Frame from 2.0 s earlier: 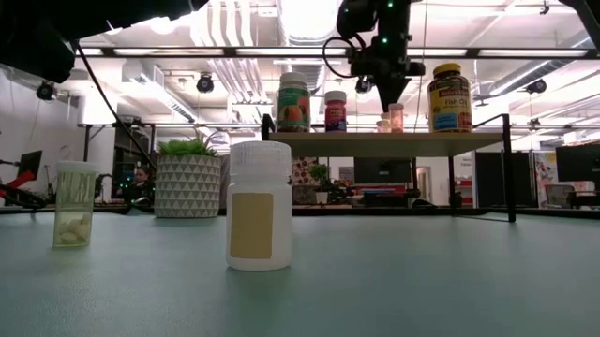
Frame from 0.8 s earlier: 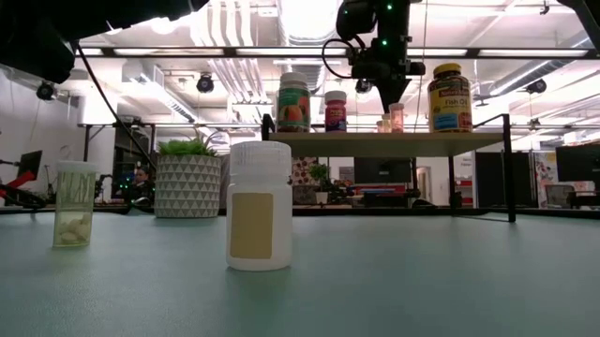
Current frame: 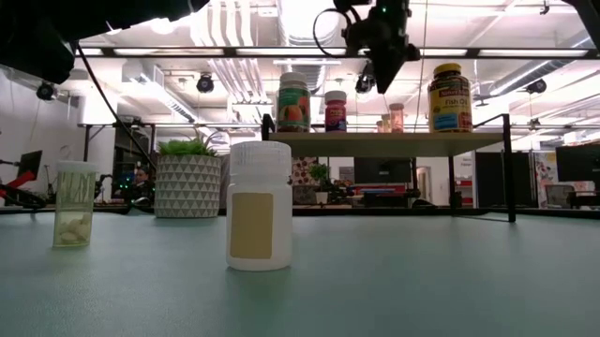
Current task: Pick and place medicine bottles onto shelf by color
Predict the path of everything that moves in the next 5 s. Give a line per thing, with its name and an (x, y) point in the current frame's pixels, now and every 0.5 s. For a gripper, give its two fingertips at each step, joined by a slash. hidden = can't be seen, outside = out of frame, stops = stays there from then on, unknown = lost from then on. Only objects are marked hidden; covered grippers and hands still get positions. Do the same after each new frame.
robot's left gripper: outside outside outside outside outside outside outside outside outside (251, 9)/outside (251, 10)/outside
robot's right gripper: (382, 92)/(383, 92) (393, 99)/(393, 99) (396, 104)/(396, 104) (390, 100)/(390, 100) (361, 49)/(361, 49) (365, 59)/(364, 59) (395, 72)/(394, 72) (401, 87)/(401, 87) (384, 90)/(384, 90) (368, 85)/(366, 86) (365, 113)/(351, 123)

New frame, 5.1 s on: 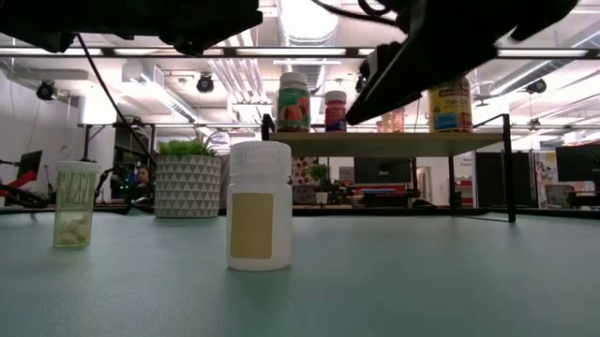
white bottle with tan label: (260, 206) (260, 206) (260, 206) (300, 107) (340, 7) (327, 9) (361, 49) (371, 70) (378, 89) (374, 97) (376, 110)
robot's left gripper: (250, 8)/outside outside outside outside outside outside outside outside stops
robot's right gripper: (374, 107)/(354, 121) (299, 157)/(284, 168) (268, 169)/(258, 181) (273, 112)/(265, 128) outside/(341, 9) outside (354, 42)/(365, 47) (365, 65)/(378, 69) (373, 85)/(386, 88) (364, 89)/(378, 93) (365, 105)/(378, 107)

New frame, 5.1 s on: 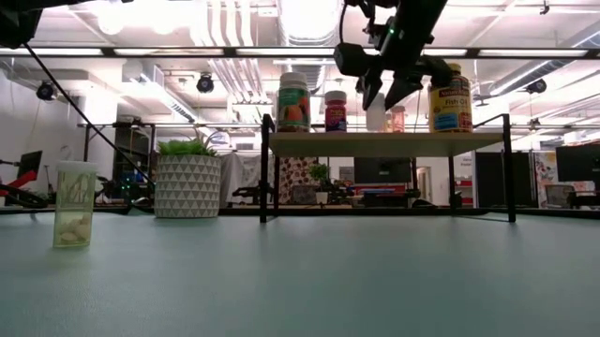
robot's left gripper: outside outside outside outside outside outside outside outside outside outside (146, 88)/(140, 71)
robot's right gripper: (367, 107)/(381, 108) (366, 108)/(385, 109) (358, 85)/(377, 88) (371, 56)/(374, 59) (382, 92)/(382, 92) (377, 99)/(377, 99) (372, 101)/(372, 101) (374, 82)/(374, 82) (374, 25)/(374, 25) (384, 40)/(384, 40) (410, 35)/(410, 35)

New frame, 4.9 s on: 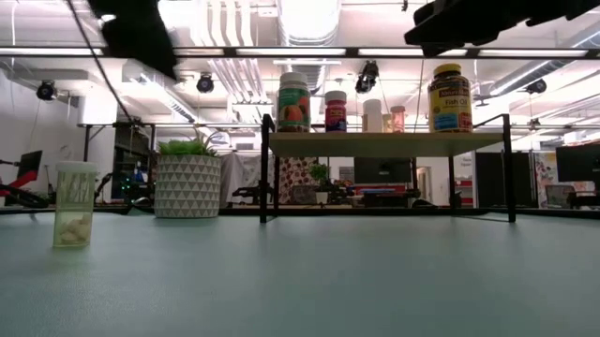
translucent green pill vial: (75, 204) (75, 204) (75, 204) (155, 148) (254, 77) (337, 45) (376, 66) (389, 67) (406, 56) (409, 53) (414, 43)
robot's left gripper: (184, 68)/(183, 50) (93, 143)/(67, 138) (91, 165)/(64, 160) (89, 163)/(76, 160) (224, 33)/(222, 16) (318, 23)/(318, 14) (353, 63)/(354, 59) (369, 44)/(372, 40) (382, 32)/(385, 27) (386, 28)/(389, 23) (369, 14)/(371, 4)
robot's right gripper: (408, 38)/(408, 38) (410, 40)/(410, 40) (411, 43)/(411, 43) (412, 45)/(412, 45) (457, 28)/(457, 28) outside (450, 53)/(447, 55) (418, 72)/(409, 75) (411, 68)/(405, 70) (409, 67)/(407, 69) (416, 71)/(413, 72)

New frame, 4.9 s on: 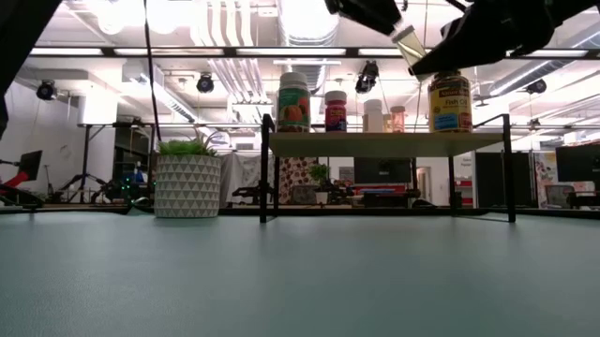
translucent green pill vial: (412, 51) (418, 14) (386, 4) (383, 2) (381, 3) (381, 4) (372, 19) (360, 37) (331, 74) (332, 76) (337, 64)
robot's left gripper: (379, 24)/(382, 16) outside outside outside outside outside outside outside (322, 63)/(320, 58) (324, 63)/(322, 57) (326, 56)/(324, 50)
robot's right gripper: (413, 71)/(410, 71) (410, 27)/(407, 32) (381, 7)/(379, 12) outside/(373, 3) (373, 1)/(372, 7) (373, 4)/(372, 9) (373, 4)/(372, 10) (374, 3)/(372, 18) (403, 47)/(390, 55) (367, 46)/(349, 47) (350, 51)/(336, 51)

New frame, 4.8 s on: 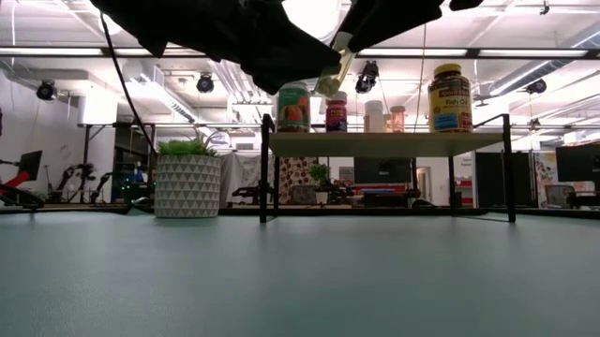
translucent green pill vial: (337, 65) (337, 64) (347, 68) (374, 80) (401, 91) (409, 104) (407, 108) (405, 103) (404, 99) (404, 113) (405, 114)
robot's left gripper: (326, 56)/(324, 50) (326, 55)/(324, 50) (326, 54)/(324, 45) (305, 22)/(298, 12) outside outside outside outside outside outside outside
robot's right gripper: (354, 50)/(337, 50) (348, 52)/(338, 52) (349, 50)/(341, 51) (375, 48)/(372, 52) (401, 73)/(405, 75) (404, 93)/(408, 94) (401, 99)/(406, 100) (400, 90)/(403, 91) (403, 88)/(399, 90) (401, 101)/(397, 102) (407, 98)/(402, 98)

